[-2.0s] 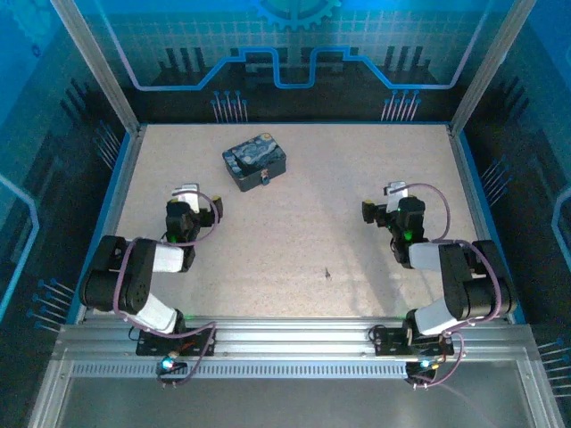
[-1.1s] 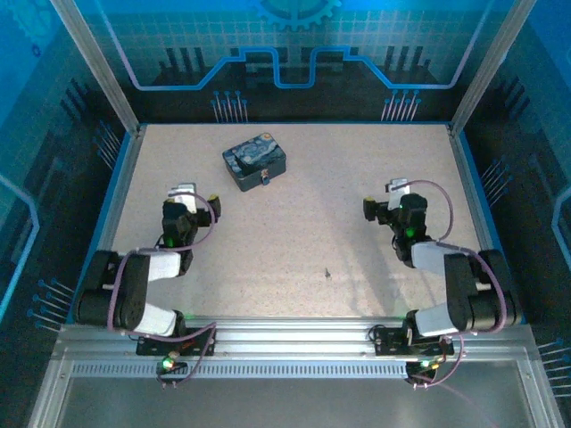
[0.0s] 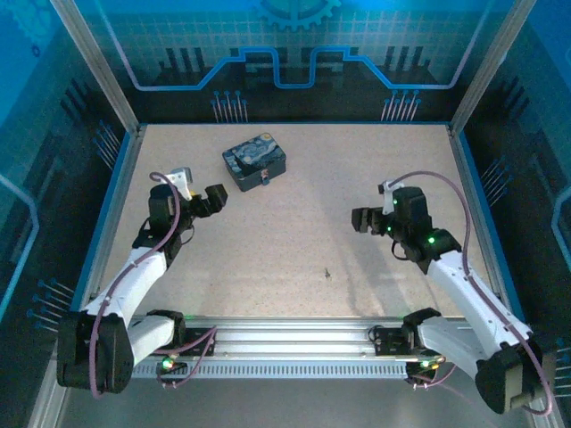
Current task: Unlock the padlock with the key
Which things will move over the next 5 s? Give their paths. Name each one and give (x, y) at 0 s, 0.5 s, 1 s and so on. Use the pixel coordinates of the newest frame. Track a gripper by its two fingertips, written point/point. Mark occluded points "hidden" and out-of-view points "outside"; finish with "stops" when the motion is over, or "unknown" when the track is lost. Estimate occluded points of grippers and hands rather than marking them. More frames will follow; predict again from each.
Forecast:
small metal key: (327, 273) hidden hidden hidden hidden hidden (317, 234) (305, 223) (299, 219) (298, 216) (298, 214)
robot's left gripper: (194, 193)/(221, 187) (225, 198)/(249, 193) (232, 202)/(256, 197) (232, 202)/(256, 197) (231, 202)/(255, 197) (231, 203)/(255, 197) (248, 193)/(267, 192) (283, 193)/(291, 201) (295, 202)/(298, 209) (298, 207)/(298, 208) (298, 203)/(298, 203)
robot's right gripper: (358, 212)/(387, 210) (333, 257)/(356, 254) (326, 273)/(342, 271) (322, 274)/(331, 272) (327, 273)/(330, 273) (328, 271)/(328, 271) (321, 239)/(321, 239) (306, 219)/(306, 219) (302, 216)/(302, 216) (298, 214)/(298, 214) (305, 208)/(309, 203)

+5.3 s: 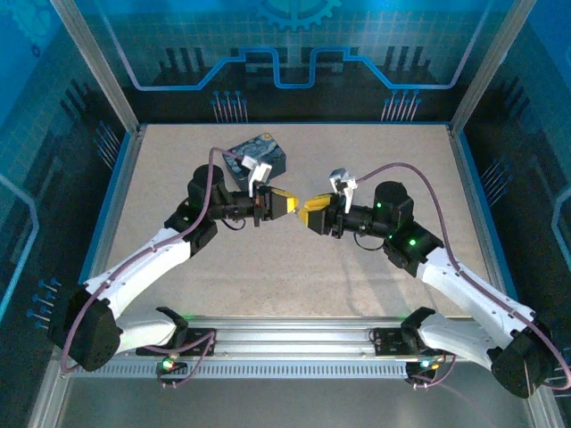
small blue padlock: (265, 179) (265, 179) (265, 179) (265, 179) (265, 179) hidden hidden (265, 179) (265, 179) (262, 184) (259, 189)
small metal key: (297, 212) (296, 211) (296, 211) (296, 211) (297, 212) (302, 215) (308, 219) (327, 221) (336, 223) (343, 224) (351, 225)
robot's left gripper: (298, 201)/(298, 201) (298, 200)/(298, 200) (297, 199)/(298, 199) (297, 199)/(297, 199) (297, 200)/(298, 200) (297, 199)/(298, 200) (278, 165)/(299, 177) (272, 152)/(300, 156) (274, 149)/(301, 152) (274, 154)/(301, 158) (273, 169)/(300, 175)
robot's right gripper: (301, 212)/(306, 205) (298, 216)/(302, 210) (294, 216)/(298, 211) (295, 214)/(296, 212) (297, 213)/(297, 213) (299, 213)/(299, 213) (309, 222)/(309, 222) (330, 226)/(330, 226) (339, 229)/(339, 229) (342, 231)/(342, 231) (354, 230)/(354, 230)

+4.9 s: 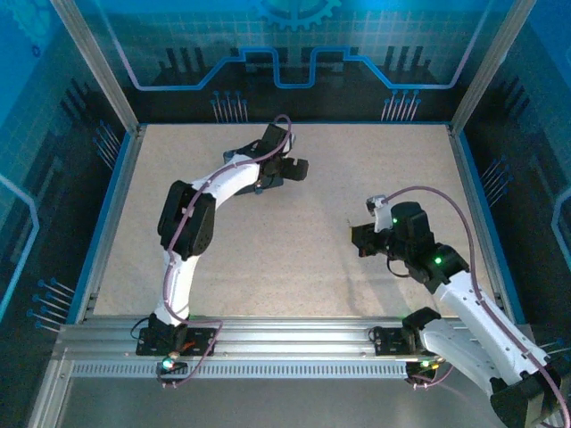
blue painted tin box: (254, 167) (265, 180) (275, 194) (283, 197) (290, 197) (296, 198) stops
small blue padlock: (259, 189) hidden hidden hidden hidden (289, 220) hidden hidden hidden hidden hidden
small metal key: (350, 225) (358, 226) (366, 226) (363, 224) (358, 221) (348, 218) (319, 207) (307, 202) stops
robot's left gripper: (274, 165)/(300, 171) (275, 190)/(302, 199) (290, 205)/(317, 216) (308, 207)/(335, 219) (309, 204)/(336, 216) (268, 205)/(295, 210) (267, 218)/(290, 218) (270, 224)/(292, 224) (275, 222)/(296, 222) (280, 221)/(296, 220) (284, 219)/(297, 219)
robot's right gripper: (351, 230)/(351, 230) (362, 229)/(362, 229) (367, 229)/(367, 229) (369, 228)/(369, 228) (366, 229)/(366, 229) (348, 224)/(348, 224) (320, 210)/(320, 210) (308, 204)/(308, 204) stops

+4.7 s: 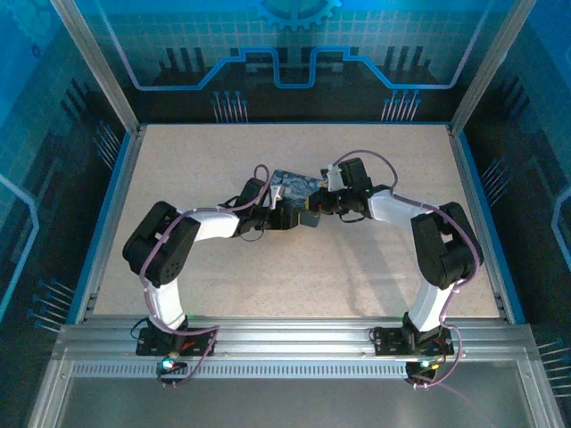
small metal key: (305, 202) (305, 202) (305, 202) (305, 202) (305, 202) (312, 205) (314, 230) (312, 236) (310, 237) stops
robot's left gripper: (282, 220)/(297, 220) (285, 219)/(297, 219) (287, 219)/(296, 219) (289, 220)/(298, 220) (291, 219)/(297, 219) (292, 220)/(298, 220) (293, 223)/(298, 222) (292, 228)/(297, 227) stops
robot's right gripper: (308, 206)/(308, 206) (307, 206)/(307, 206) (307, 206)/(307, 206) (307, 206)/(307, 206) (307, 205)/(307, 205) (313, 209)/(313, 209) (318, 237)/(318, 237) (312, 244)/(312, 244) (312, 245)/(312, 245) (310, 243)/(310, 243) (310, 239)/(310, 239)

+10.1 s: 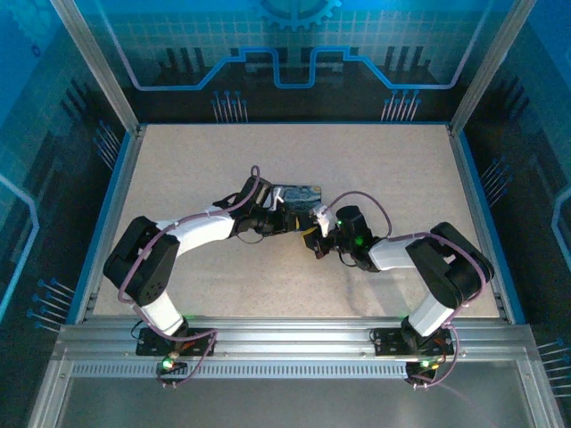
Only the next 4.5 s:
small metal key: (301, 232) (299, 231) hidden hidden hidden (299, 236) (300, 239) stops
robot's left gripper: (292, 228)/(296, 227) (292, 228)/(296, 227) (291, 226)/(295, 225) (291, 226)/(296, 224) (290, 227)/(301, 223) (283, 227)/(297, 223) (273, 236)/(287, 230) (273, 242)/(282, 237) (277, 241)/(286, 235) (279, 241)/(287, 234)
robot's right gripper: (302, 235)/(302, 235) (300, 235)/(300, 235) (298, 231)/(298, 231) (298, 231)/(298, 231) (299, 231)/(299, 231) (300, 236)/(300, 236) (301, 240)/(301, 240) (300, 241)/(300, 241) (301, 242)/(301, 242) (298, 246)/(298, 246)

